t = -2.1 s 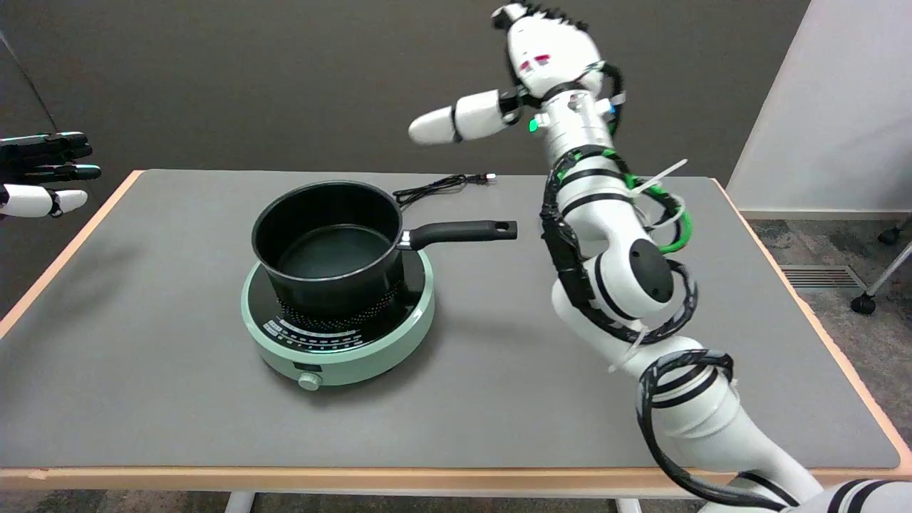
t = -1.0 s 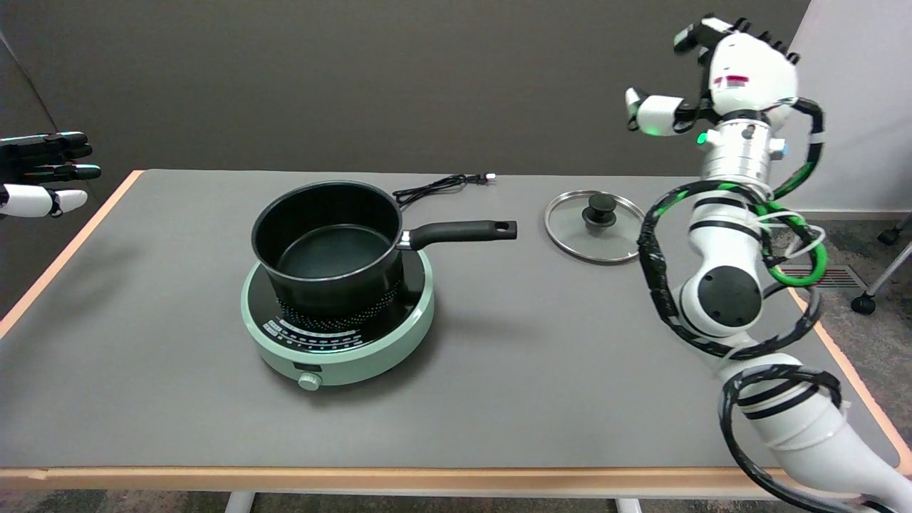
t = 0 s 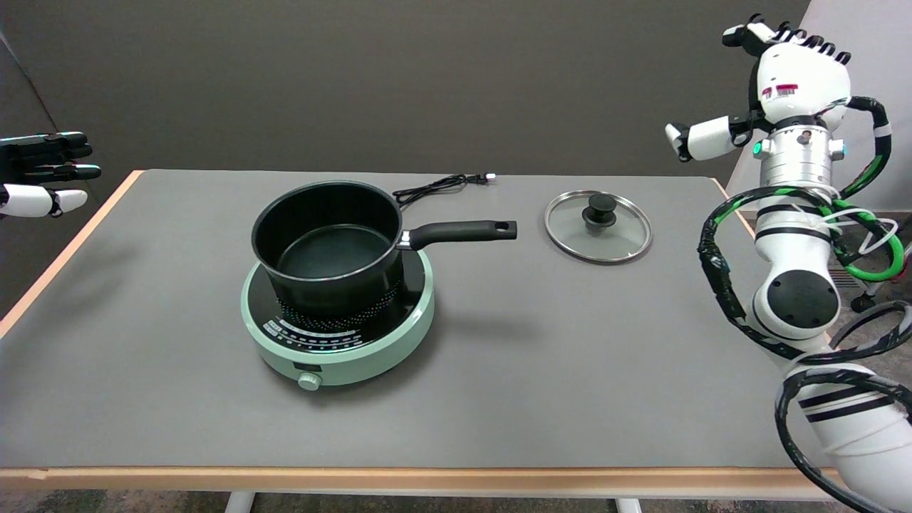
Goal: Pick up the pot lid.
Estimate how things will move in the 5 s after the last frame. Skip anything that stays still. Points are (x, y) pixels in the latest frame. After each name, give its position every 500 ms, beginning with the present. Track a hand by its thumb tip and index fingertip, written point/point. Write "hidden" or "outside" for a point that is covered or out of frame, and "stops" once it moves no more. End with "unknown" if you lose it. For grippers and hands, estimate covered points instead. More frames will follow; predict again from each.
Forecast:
right robot hand: (667, 127)/(725, 38) (659, 144)/(712, 44) (651, 160)/(699, 50) (649, 167)/(696, 52) (648, 170)/(696, 53) (661, 134)/(682, 104) (663, 129)/(675, 120) (646, 142)/(655, 121) (623, 160)/(629, 131) (601, 179)/(606, 142) (585, 194)/(593, 148)

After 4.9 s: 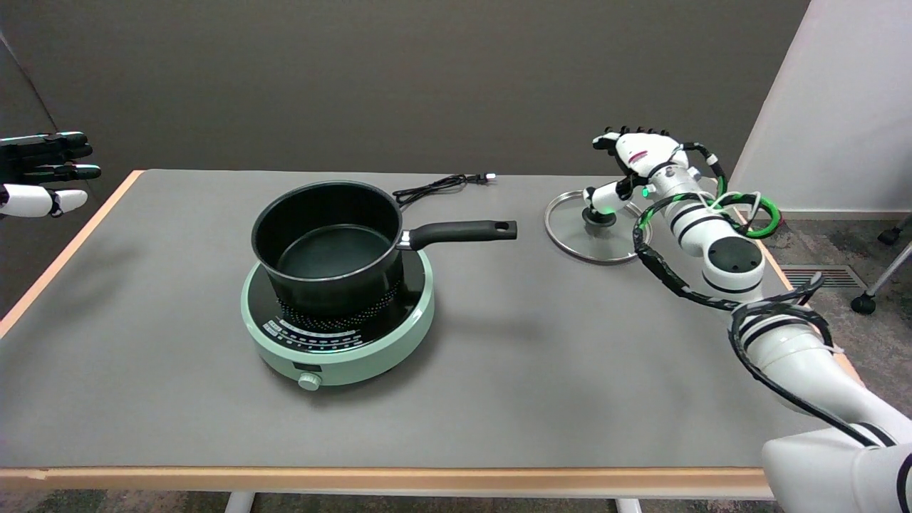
right robot hand: (587, 192)/(596, 145) (577, 201)/(584, 160) (580, 208)/(586, 172) (583, 215)/(587, 185) (584, 214)/(590, 195) (586, 212)/(593, 204) (587, 213)/(594, 206) (590, 215)/(593, 206) (591, 215)/(591, 204) (591, 215)/(589, 202) (584, 218)/(583, 201)

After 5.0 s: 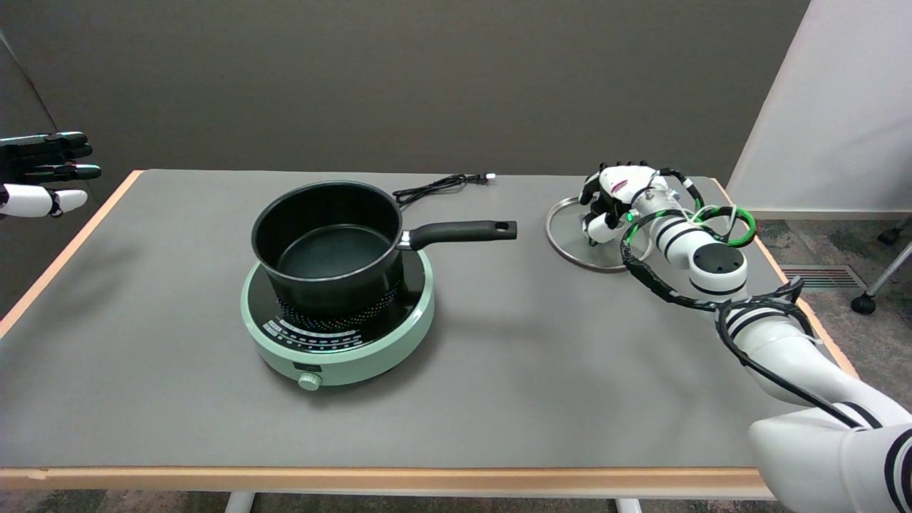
right robot hand: (584, 218)/(583, 201) (586, 218)/(586, 192) (593, 221)/(592, 194) (601, 223)/(599, 195) (600, 225)/(597, 197) (596, 224)/(593, 198) (593, 224)/(596, 212) stops

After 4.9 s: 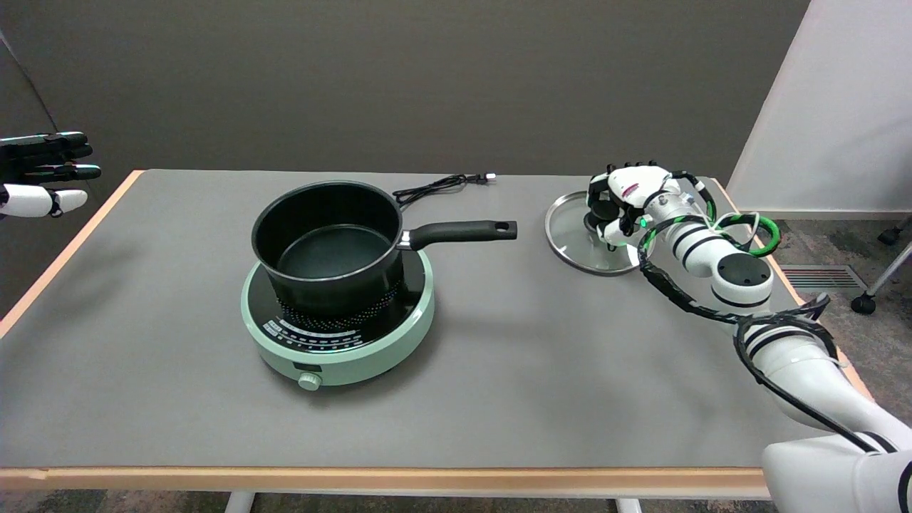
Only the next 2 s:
glass pot lid: (597, 232) (593, 213) (589, 194) (579, 167) (534, 104)
right robot hand: (596, 225)/(594, 212) (594, 214)/(589, 198) (593, 204)/(583, 184) (590, 180)/(576, 157) (549, 120)/(534, 93)

